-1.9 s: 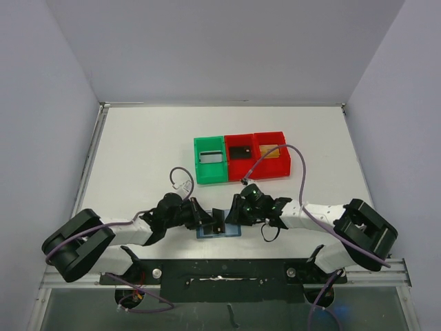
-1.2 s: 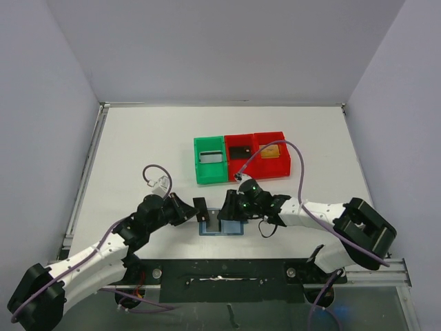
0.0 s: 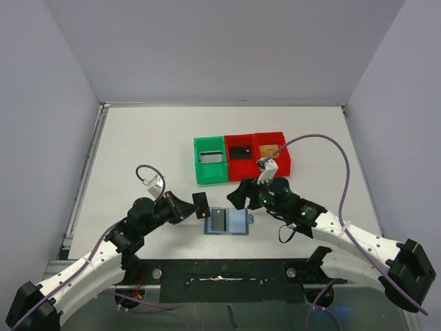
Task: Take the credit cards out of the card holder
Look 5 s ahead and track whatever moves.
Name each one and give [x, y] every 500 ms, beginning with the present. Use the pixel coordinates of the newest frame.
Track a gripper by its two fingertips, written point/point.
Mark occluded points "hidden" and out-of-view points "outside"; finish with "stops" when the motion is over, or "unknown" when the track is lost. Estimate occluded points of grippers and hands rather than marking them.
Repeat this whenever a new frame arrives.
black credit card: [201, 205] [207, 198] [211, 198] [213, 200] [214, 200] [223, 196] [246, 164] [239, 153] [236, 153] hidden hidden
robot's left gripper: [198, 206]/[198, 206] [203, 199]/[203, 199] [207, 199]/[207, 199] [209, 202]/[209, 202] [210, 202]/[210, 202] [205, 200]/[210, 201] [177, 192]/[191, 190] [138, 177]/[157, 171] [137, 181]/[156, 177] stops
robot's right gripper: [228, 196]/[242, 193] [240, 189]/[255, 188] [228, 197]/[233, 194] [215, 199]/[216, 197] [216, 199]/[216, 199] [223, 196]/[223, 196] [251, 168]/[251, 168] [257, 158]/[257, 158] [245, 151]/[245, 151] [242, 141]/[242, 141] [242, 145]/[242, 145]

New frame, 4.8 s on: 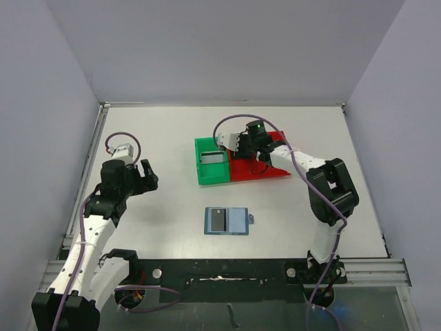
robot's left gripper: [138, 181]/[157, 177] [139, 181]/[158, 178] [140, 182]/[159, 178] [141, 183]/[160, 179] [143, 183]/[162, 180] [148, 181]/[166, 179] [168, 186]/[179, 184] [196, 200]/[202, 199] [210, 211]/[214, 211] [209, 217]/[212, 217] [210, 219]/[211, 219]
robot's right gripper: [242, 143]/[242, 143] [241, 149]/[241, 149] [239, 152]/[240, 148] [237, 154]/[239, 145] [237, 141]/[243, 131] [240, 160]/[256, 160] [220, 205]/[229, 207] [222, 214]/[226, 216] stops

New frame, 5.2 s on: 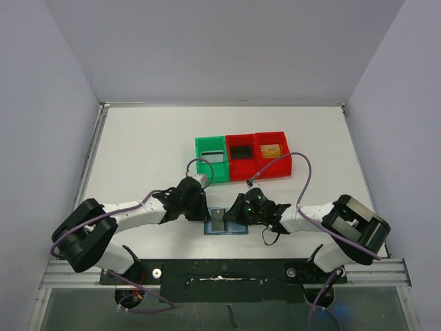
black credit card: [218, 220] [221, 220] [225, 221] [225, 222] [225, 222] [225, 222] [226, 222] [228, 222] [226, 222] stops
robot's left gripper: [211, 218]/[211, 218] [213, 217]/[213, 217] [212, 217]/[212, 217] [215, 211]/[217, 211] [220, 220]/[220, 220] [219, 220]/[219, 220] [219, 220]/[219, 220] [217, 219]/[217, 219] [218, 213]/[221, 213] [218, 219]/[218, 219] [217, 221]/[217, 221]
robot's right gripper: [223, 218]/[224, 218] [227, 218]/[227, 218] [232, 219]/[232, 219] [231, 220]/[231, 220] [230, 220]/[230, 220] [231, 220]/[231, 220] [230, 221]/[230, 221] [235, 220]/[235, 220] [230, 221]/[230, 221] stops

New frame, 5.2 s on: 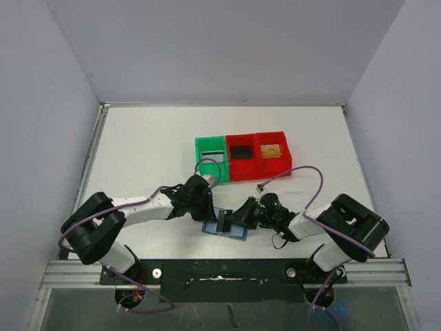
black credit card: [225, 221] [226, 221] [228, 220] [233, 215] [237, 199] [248, 179] [251, 168] [249, 159] [239, 152] hidden hidden
robot's left gripper: [216, 221]/[216, 221] [217, 221]/[217, 221] [217, 220]/[217, 220] [214, 218]/[214, 218] [201, 203]/[208, 202] [162, 182]/[177, 180] [142, 181]/[159, 177] stops
robot's right gripper: [227, 219]/[227, 219] [230, 219]/[232, 220] [230, 219]/[230, 219] [235, 216]/[235, 216] [238, 195]/[238, 195] [254, 182]/[254, 182] [254, 172]/[254, 172] [259, 160]/[259, 160] [247, 151]/[247, 151] [243, 146]/[243, 146] [240, 152]/[241, 149]

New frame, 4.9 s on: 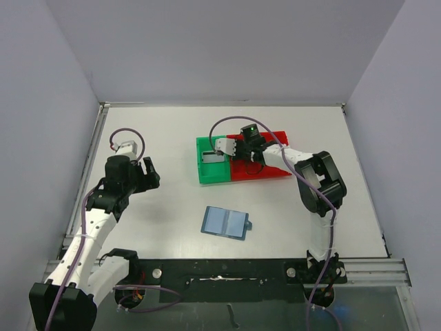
robot's right gripper: [240, 151]/[241, 149] [241, 153]/[242, 146] [241, 140]/[255, 121] [220, 170]/[241, 170] [209, 208]/[229, 208] [205, 212]/[223, 213] [206, 214]/[220, 213] [200, 217]/[218, 214] [209, 218]/[216, 218] [200, 216]/[215, 214] [218, 218]/[237, 217]

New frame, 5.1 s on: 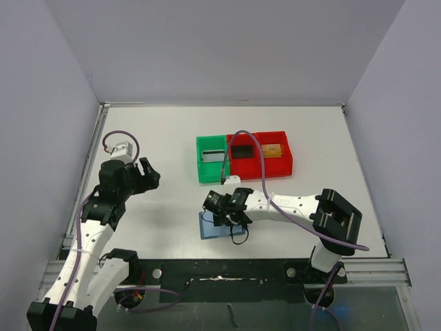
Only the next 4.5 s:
robot's left gripper: [142, 178]/[159, 175] [188, 204]/[193, 203] [206, 217]/[210, 216] [207, 221]/[211, 219] [199, 220]/[208, 217] [194, 221]/[205, 217] [192, 215]/[201, 212] [197, 218]/[205, 216] [199, 223]/[206, 221] [186, 206]/[200, 202]
robot's right gripper: [222, 220]/[240, 219] [227, 223]/[241, 223] [233, 224]/[239, 224] [228, 224]/[230, 225] [227, 219]/[233, 219] [230, 216]/[238, 216] [221, 215]/[224, 215] [222, 220]/[228, 220] [222, 219]/[228, 220] [223, 200]/[241, 198]

